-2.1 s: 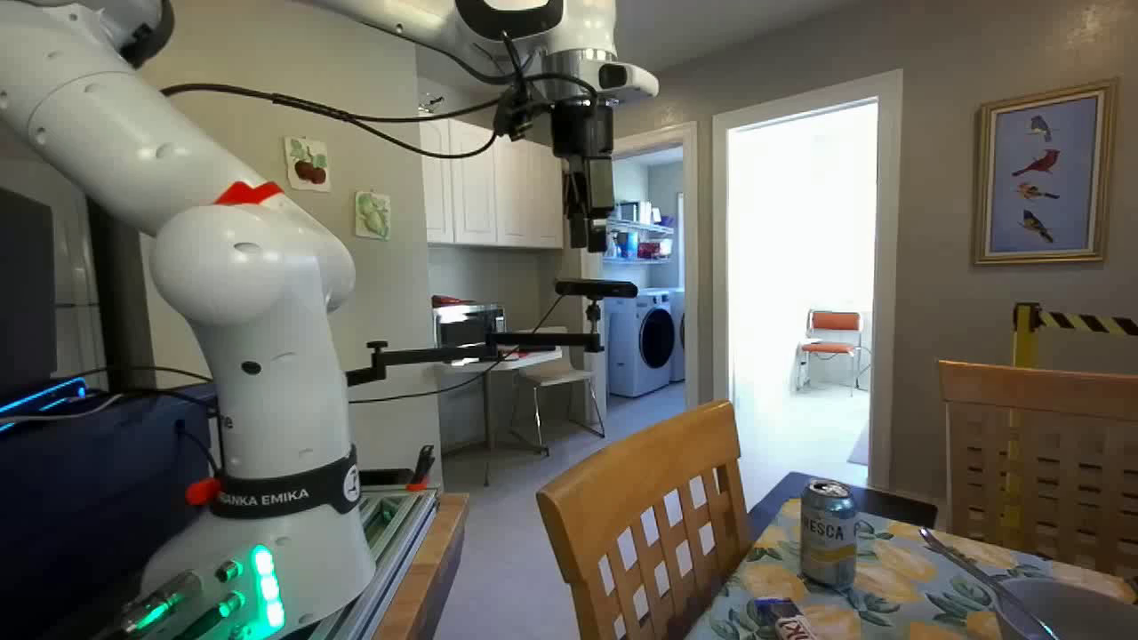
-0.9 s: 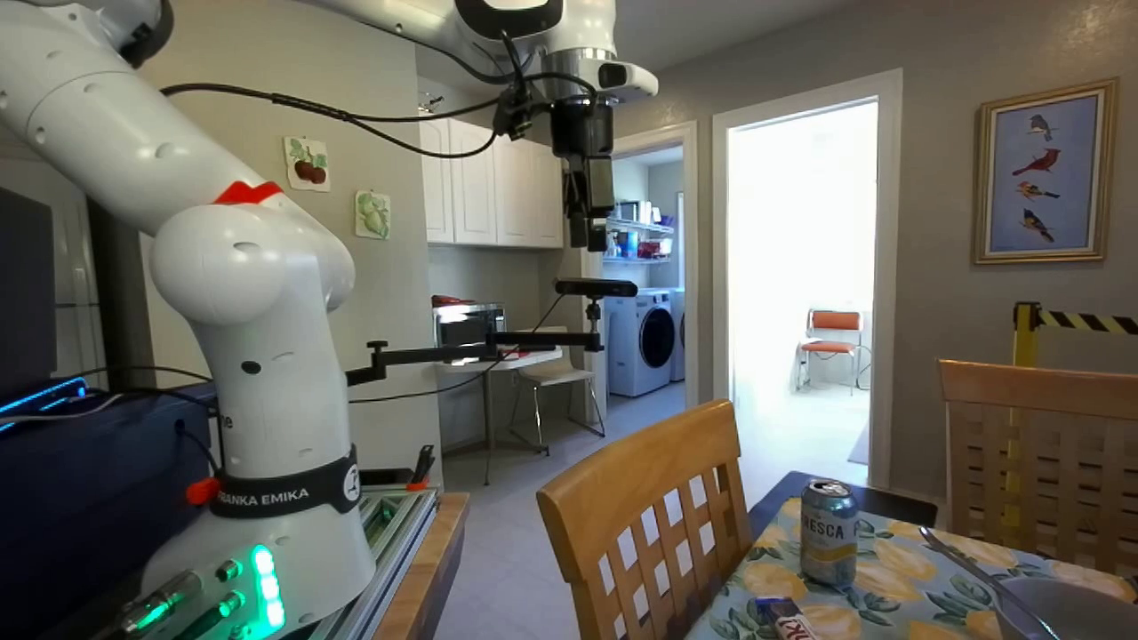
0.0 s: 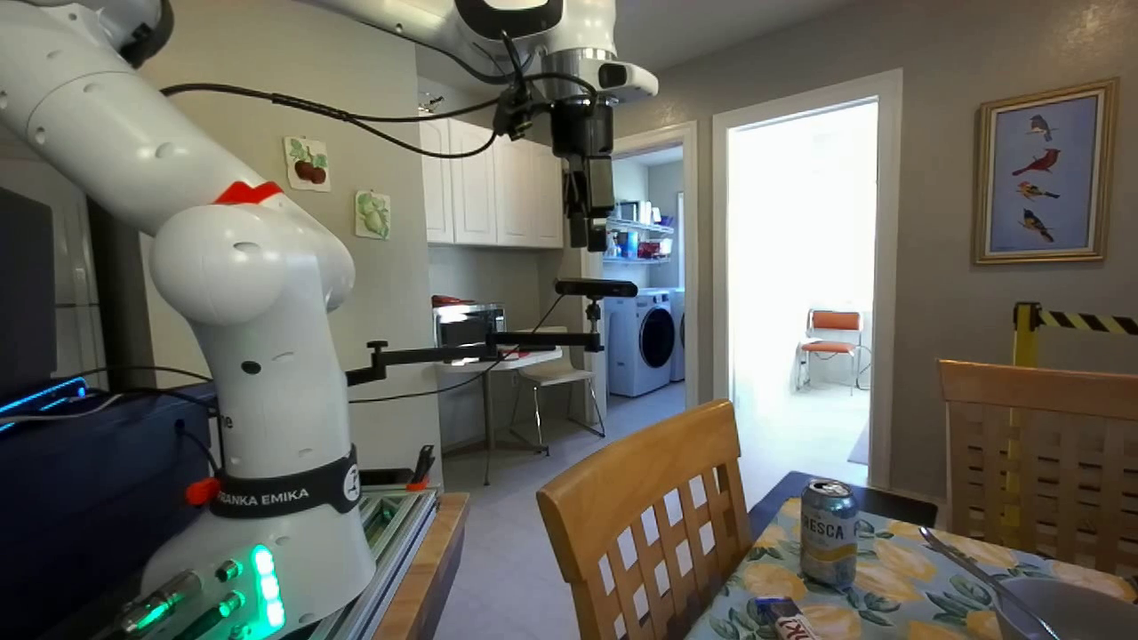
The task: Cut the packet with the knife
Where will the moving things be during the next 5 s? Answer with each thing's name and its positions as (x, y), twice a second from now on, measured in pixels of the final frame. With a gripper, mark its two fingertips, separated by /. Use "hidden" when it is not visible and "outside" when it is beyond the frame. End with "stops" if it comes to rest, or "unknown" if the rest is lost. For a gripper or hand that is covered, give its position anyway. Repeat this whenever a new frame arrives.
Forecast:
gripper: (596, 251)/(579, 248) (596, 251)/(579, 248) (607, 251)/(591, 250) (649, 264)/(640, 262) (681, 337)/(680, 319) (683, 398)/(687, 369) (684, 396)/(688, 366) (733, 461)/(732, 419) (755, 579)/(755, 517) outside/(747, 589) outside/(743, 628)

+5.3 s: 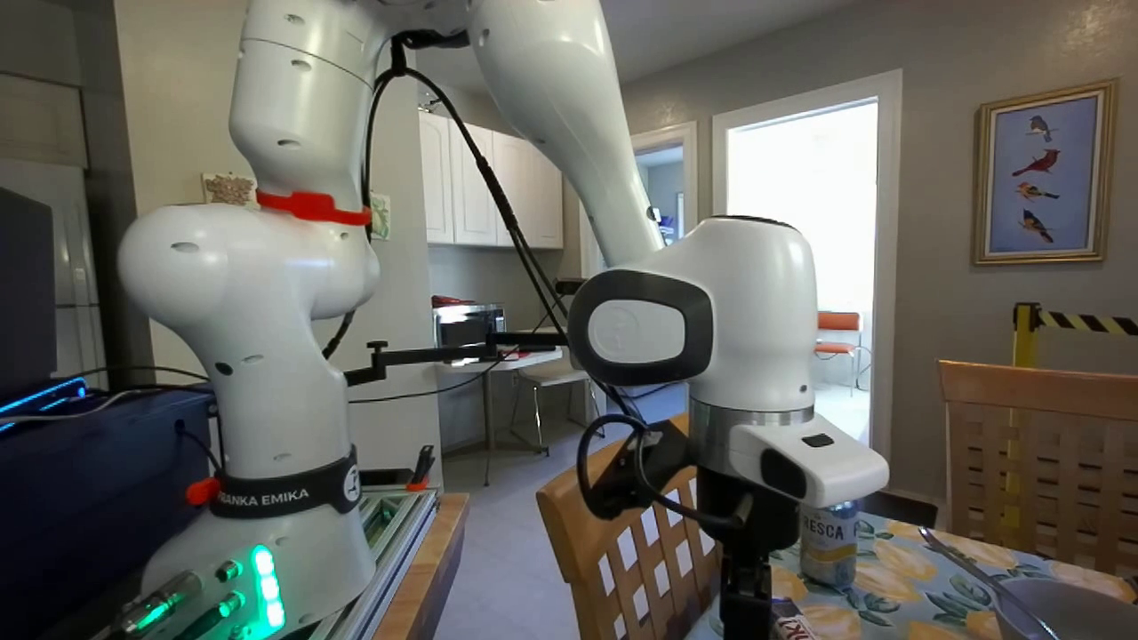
gripper: outside/(743, 628) outside/(748, 632) outside outside outside outside outside outside outside stops

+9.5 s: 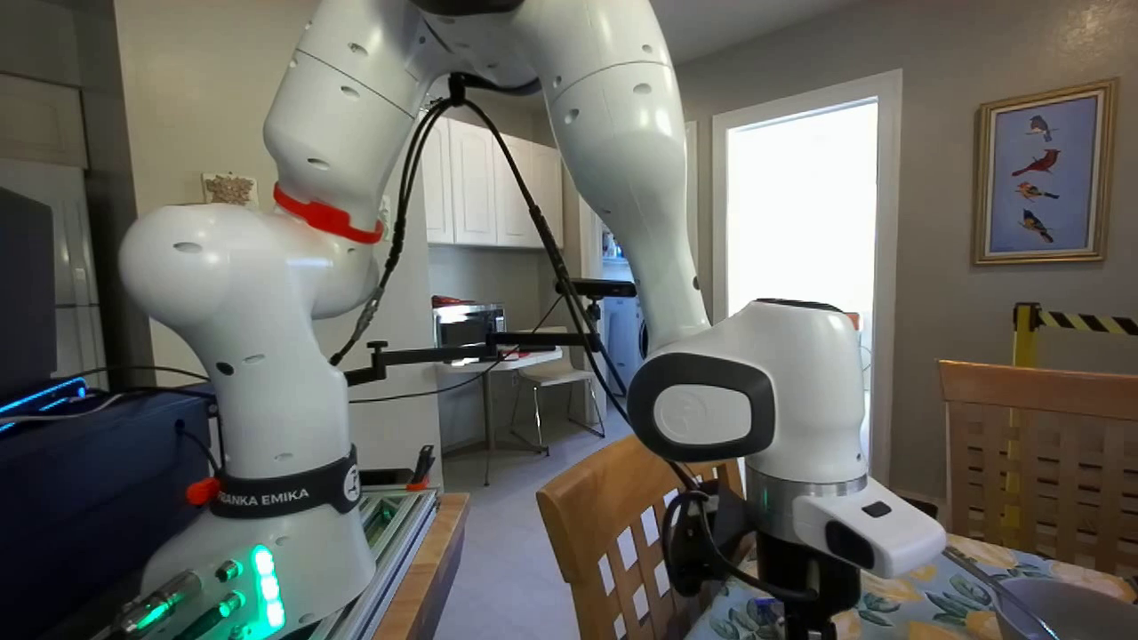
white-bladed knife: hidden (827, 623) (803, 577) hidden hidden hidden hidden hidden hidden hidden hidden
gripper: outside (796, 624)/(793, 613) (740, 555)/(737, 543) (703, 553)/(702, 539) (690, 516)/(690, 503) (691, 517)/(691, 504) (703, 543)/(703, 531) (719, 576)/(720, 563) (715, 590)/(716, 577) stops

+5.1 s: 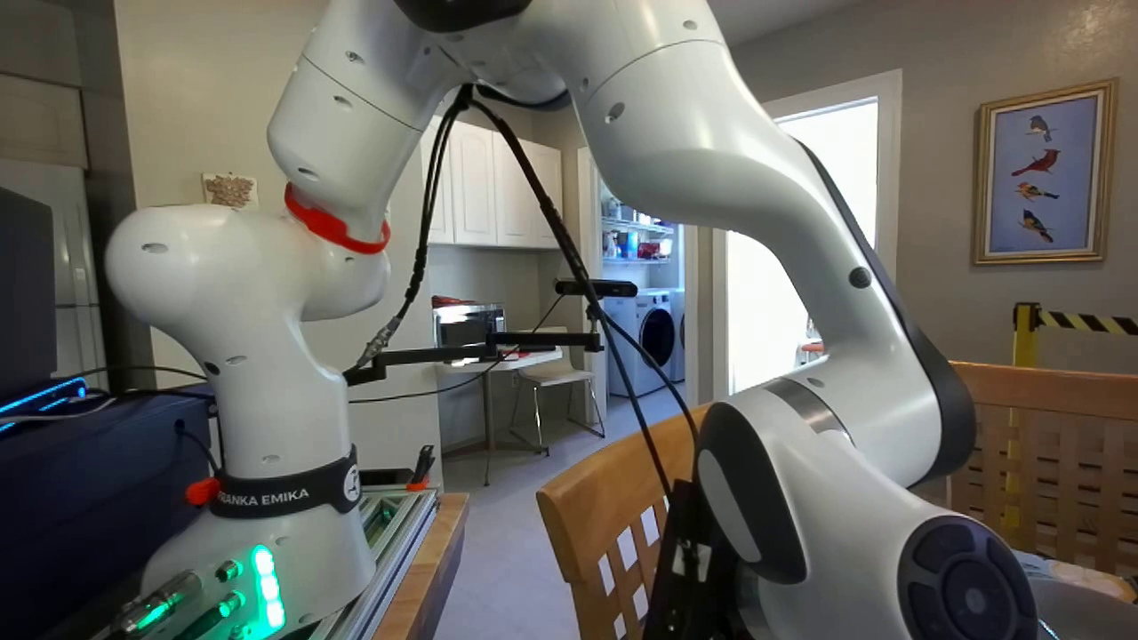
gripper: (711, 597)/(713, 584) (720, 606)/(722, 593) (735, 608)/(738, 596) (758, 607)/(760, 594) (747, 609)/(750, 597) (710, 605)/(714, 594) (718, 600)/(721, 588) (728, 591)/(730, 579) (718, 594)/(720, 582) (728, 595)/(730, 583) (755, 595)/(758, 583)

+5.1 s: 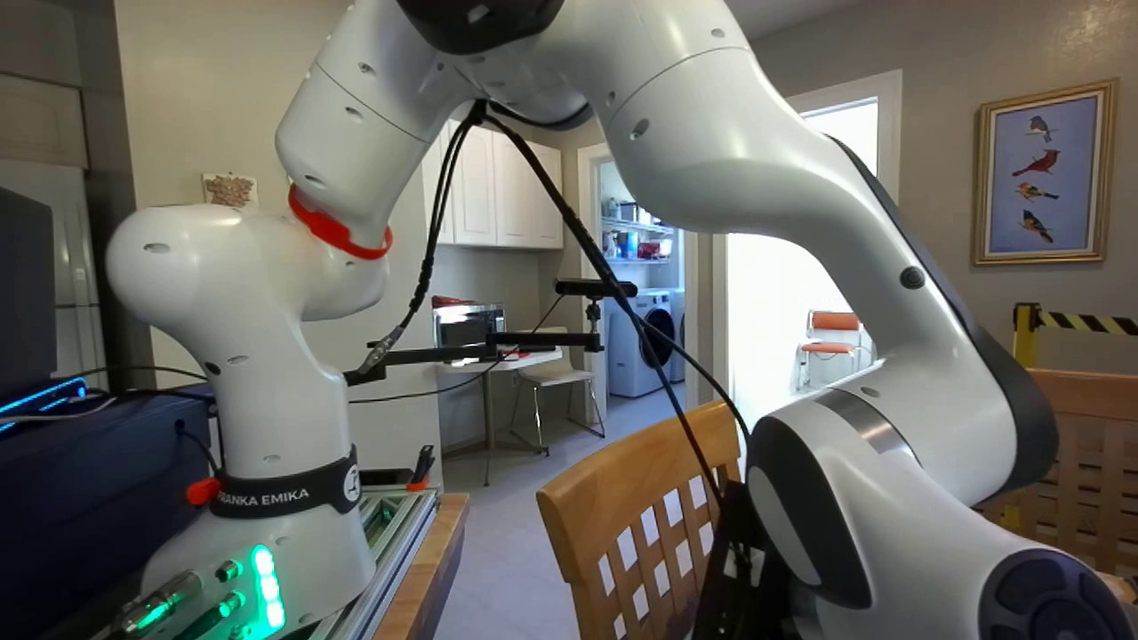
gripper: (760, 595)/(762, 582) (781, 595)/(783, 583) (780, 596)/(782, 584) (765, 604)/(768, 592) (763, 612)/(766, 599) (747, 608)/(751, 596) (729, 605)/(733, 594) (744, 607)/(748, 596) (761, 610)/(765, 598) (766, 594)/(769, 582) (775, 593)/(778, 581)

